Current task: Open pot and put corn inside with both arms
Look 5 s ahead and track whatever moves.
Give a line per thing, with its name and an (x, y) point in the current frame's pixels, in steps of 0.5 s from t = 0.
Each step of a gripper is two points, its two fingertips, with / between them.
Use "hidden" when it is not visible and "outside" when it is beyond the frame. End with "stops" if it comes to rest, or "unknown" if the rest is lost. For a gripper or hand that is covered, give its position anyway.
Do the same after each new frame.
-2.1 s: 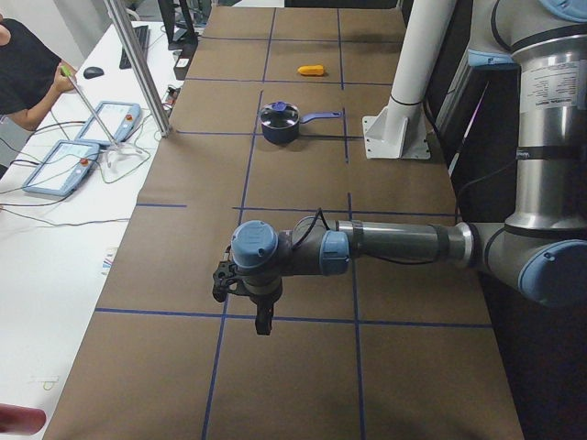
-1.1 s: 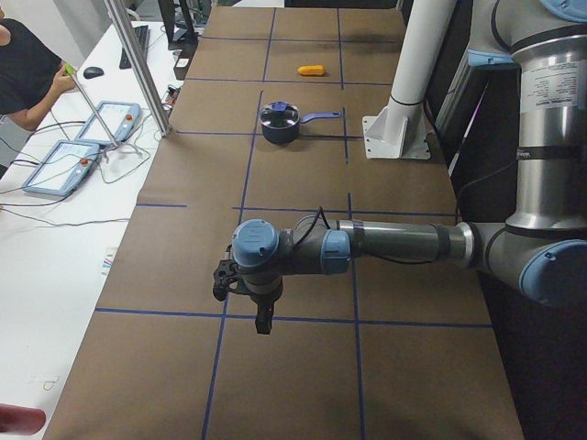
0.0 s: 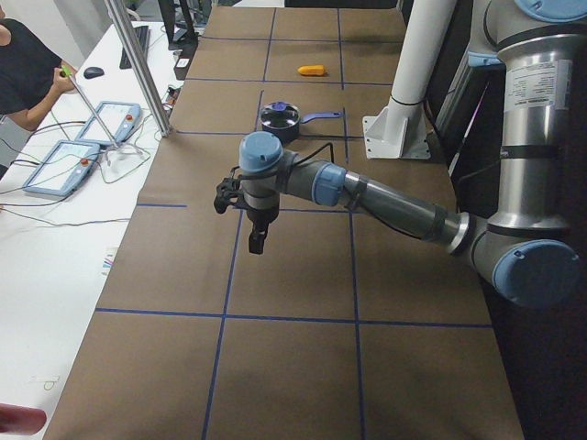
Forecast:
robot's left gripper: (260, 249)/(268, 221) (275, 185)/(281, 161) (288, 137)/(291, 118) (292, 111)/(293, 94) (288, 100)/(289, 86) (284, 99)/(285, 85) (278, 106)/(279, 92) (276, 112)/(277, 99) (280, 115)/(281, 102) (281, 115)/(282, 104) (281, 109)/(281, 99)

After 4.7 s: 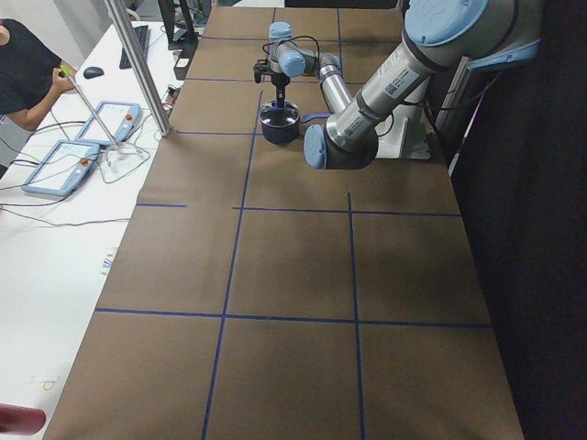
glass lid with blue knob: (280, 112) (279, 121) (279, 129) (279, 138) (280, 149) (281, 159) (281, 168) (281, 177) stops
robot's left gripper: (281, 113)/(281, 103) (281, 107)/(281, 97) (280, 120)/(280, 110) (280, 139)/(281, 128) (282, 151)/(283, 140) (283, 158)/(284, 147) (284, 170)/(285, 159) (283, 179)/(284, 168) (282, 177)/(284, 161) (286, 169)/(287, 152) (290, 157)/(289, 141)
robot's right gripper: (289, 3)/outside (288, 3)/outside (286, 1)/outside (284, 2)/outside (282, 15)/(282, 11) (285, 29)/(286, 24) (290, 45)/(291, 39) (293, 50)/(293, 43) (293, 51)/(294, 44) (298, 62)/(299, 54) (308, 70)/(309, 61)

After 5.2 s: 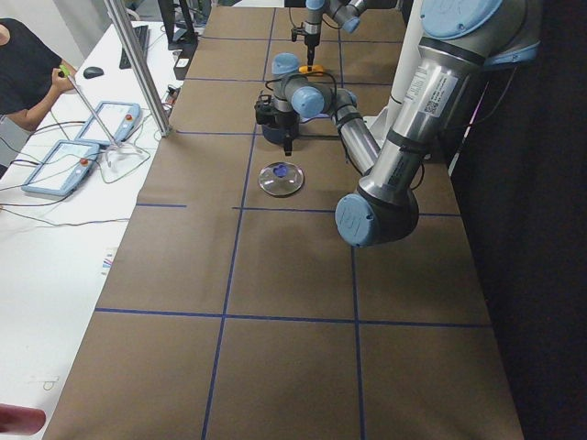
yellow corn cob: (311, 71) (311, 71) (311, 71) (307, 70) (299, 70) (291, 70) (286, 80) (283, 93) (279, 108) (278, 126) (278, 126)
robot's left gripper: (288, 156)/(288, 138) (282, 150)/(281, 132) (279, 149)/(278, 131) (273, 150)/(272, 132) (261, 162)/(265, 144) (260, 193)/(267, 173) (247, 232)/(257, 208) (243, 257)/(255, 231) (242, 265)/(255, 238) (244, 270)/(257, 243) (252, 296)/(260, 265)
robot's right gripper: (311, 71)/(311, 62) (314, 76)/(314, 66) (314, 76)/(314, 68) (312, 73)/(312, 69) (303, 67)/(304, 63) (293, 73)/(294, 68) (286, 90)/(288, 85) (282, 103)/(284, 98) (282, 107)/(284, 101) (280, 106)/(284, 94) (273, 83)/(277, 73)

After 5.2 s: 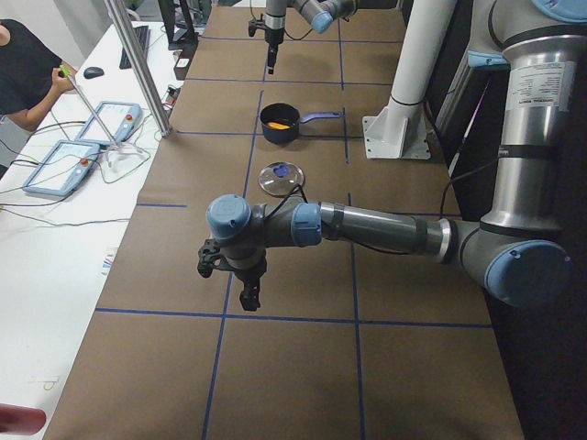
robot's left gripper: (258, 307)/(263, 274) (276, 333)/(280, 299) (276, 334)/(280, 300) (274, 332)/(278, 298) (272, 330)/(275, 296) stops
robot's right gripper: (272, 74)/(274, 63) (267, 44)/(267, 34) (273, 20)/(272, 12) (282, 6)/outside (292, 1)/outside stops

